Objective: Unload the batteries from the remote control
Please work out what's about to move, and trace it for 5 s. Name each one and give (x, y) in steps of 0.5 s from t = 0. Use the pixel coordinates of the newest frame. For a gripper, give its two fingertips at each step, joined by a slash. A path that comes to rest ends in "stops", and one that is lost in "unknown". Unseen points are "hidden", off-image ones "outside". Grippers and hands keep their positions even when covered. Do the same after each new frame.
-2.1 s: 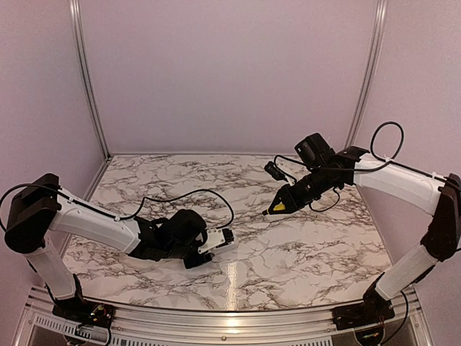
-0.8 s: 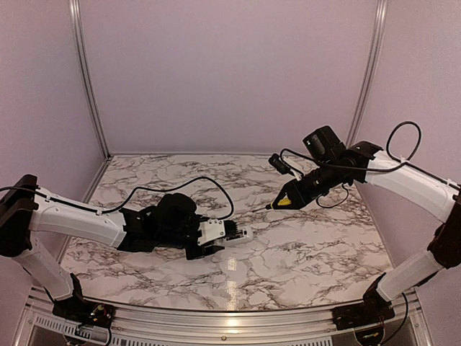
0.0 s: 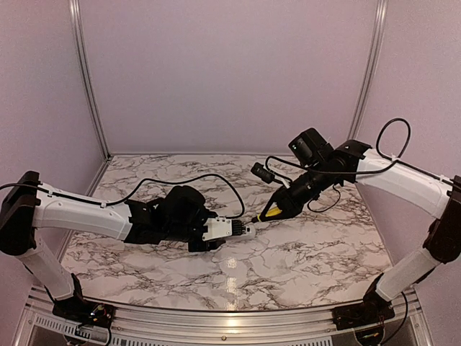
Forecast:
white remote control: (230, 234) (226, 241) (226, 241) (226, 242) (225, 241) (225, 243) (224, 243) (224, 242) stops
yellow-handled screwdriver: (263, 216) (263, 221) (261, 224) (259, 227) (258, 227) (254, 231) (252, 233) (252, 231) (252, 231) (252, 231) (250, 225)
small black battery: (238, 232) (236, 242) (236, 243) (236, 244) (235, 243) (235, 246) (233, 246) (233, 245) (229, 256) (217, 285) (215, 284)
small black battery: (238, 228) (236, 239) (236, 239) (236, 240) (235, 239) (235, 242) (233, 243) (233, 241) (233, 241) (233, 241) (232, 238)
robot's left gripper: (223, 225)/(224, 241) (222, 233)/(220, 249) (222, 233)/(220, 249) (222, 232)/(219, 249) (221, 232)/(219, 248) (220, 234)/(217, 250) (218, 233)/(216, 250) stops
robot's right gripper: (262, 219)/(263, 217) (262, 223)/(263, 221) (258, 231)/(259, 229) (258, 231)/(259, 229) (257, 229)/(259, 227) (252, 236)/(254, 234) (251, 236)/(253, 234) (251, 234)/(253, 233) (251, 235)/(253, 233) (251, 234)/(253, 233) (249, 228)/(251, 226)

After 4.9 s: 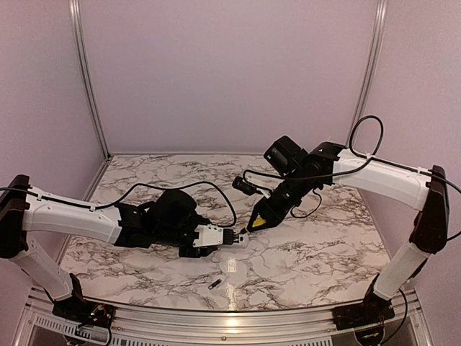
white remote control: (223, 241) (221, 235) (212, 230) (181, 207) hidden (167, 228) stops
yellow-handled screwdriver: (250, 227) (250, 211) (254, 194) (262, 178) (266, 179) (268, 183) (268, 186) (268, 188) (263, 192) (258, 196) (244, 206)
small black battery: (233, 239) (231, 231) (218, 226) (207, 235) stops
robot's left gripper: (217, 232)/(216, 249) (213, 227)/(215, 243) (200, 225)/(206, 240) (173, 208)/(184, 216) (160, 217)/(173, 220) (157, 227)/(170, 228) (156, 230)/(171, 230) (149, 231)/(176, 232) (145, 209)/(173, 214) (163, 195)/(186, 217) (203, 196)/(212, 223)
robot's right gripper: (249, 229)/(251, 227) (248, 212)/(250, 211) (252, 196)/(254, 194) (261, 173)/(264, 172) (264, 182)/(267, 181) (266, 185)/(269, 184) (266, 188)/(269, 187) (267, 188)/(270, 188) (265, 189)/(268, 189) (255, 197)/(258, 196) (240, 209)/(243, 208)

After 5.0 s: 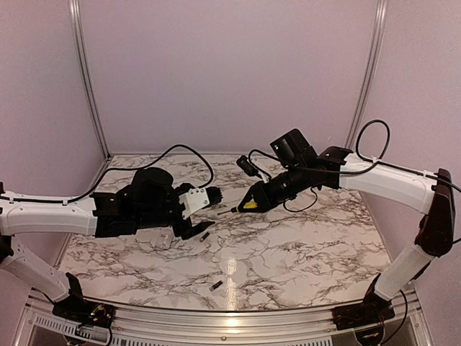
yellow-handled screwdriver: (242, 208) (239, 207) (236, 206) (224, 207) (206, 210) (195, 207) (194, 214) (194, 220) (194, 224) stops
robot's left gripper: (205, 197)/(213, 223) (227, 206)/(229, 214) (229, 210)/(230, 213) (212, 214)/(213, 218) (195, 218)/(198, 220) (187, 219)/(190, 220) (187, 227)/(190, 228) (187, 231)/(192, 233) (185, 230)/(195, 234) (173, 198)/(200, 209) (145, 163)/(175, 174)
robot's right gripper: (239, 209)/(242, 209) (235, 209)/(237, 209) (235, 209)/(237, 209) (229, 196)/(246, 192) (248, 172)/(274, 171) (263, 179)/(289, 180) (269, 181)/(295, 182) (269, 181)/(295, 183) (270, 181)/(296, 182) (271, 170)/(297, 170) (276, 156)/(303, 154)

